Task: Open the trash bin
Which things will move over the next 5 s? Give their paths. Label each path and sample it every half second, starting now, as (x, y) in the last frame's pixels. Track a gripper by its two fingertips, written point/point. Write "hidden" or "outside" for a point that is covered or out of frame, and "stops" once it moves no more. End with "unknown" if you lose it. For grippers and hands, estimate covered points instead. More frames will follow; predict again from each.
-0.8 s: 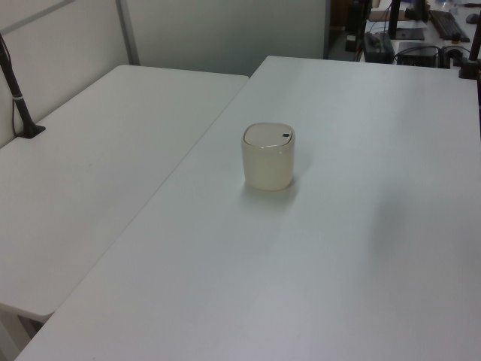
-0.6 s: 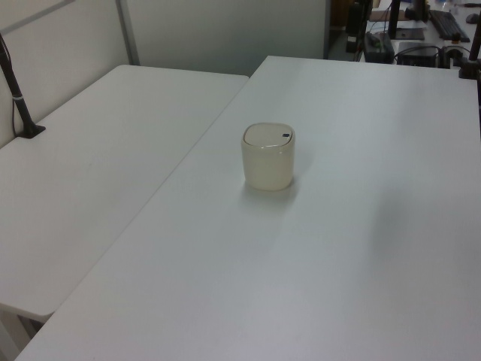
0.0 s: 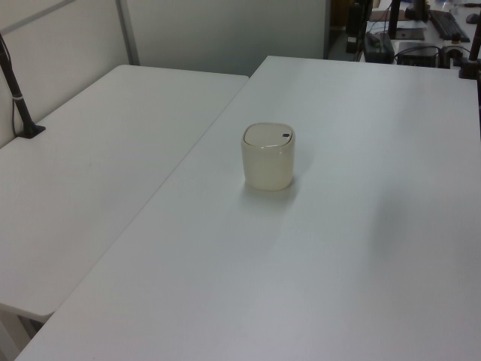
gripper: (359, 39)/(351, 52) (360, 40)/(351, 53) (360, 40)/(351, 53) (360, 41)/(351, 54) (360, 41)/(351, 54) (359, 43)/(351, 56) (326, 61)/(320, 67) (299, 88)/(298, 88) (283, 120)/(282, 120) (277, 136)/(276, 137) (277, 122)/(275, 123)

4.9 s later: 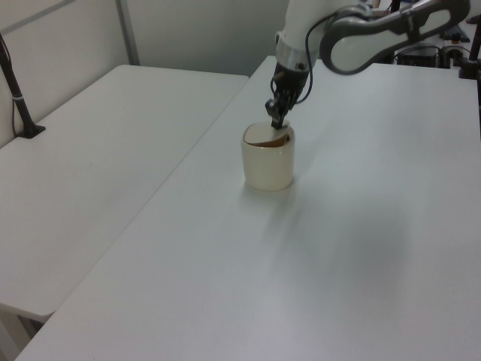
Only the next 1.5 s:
gripper: (277, 127)/(275, 129) (304, 73)/(292, 79) (352, 40)/(330, 52) (359, 40)/(346, 54)

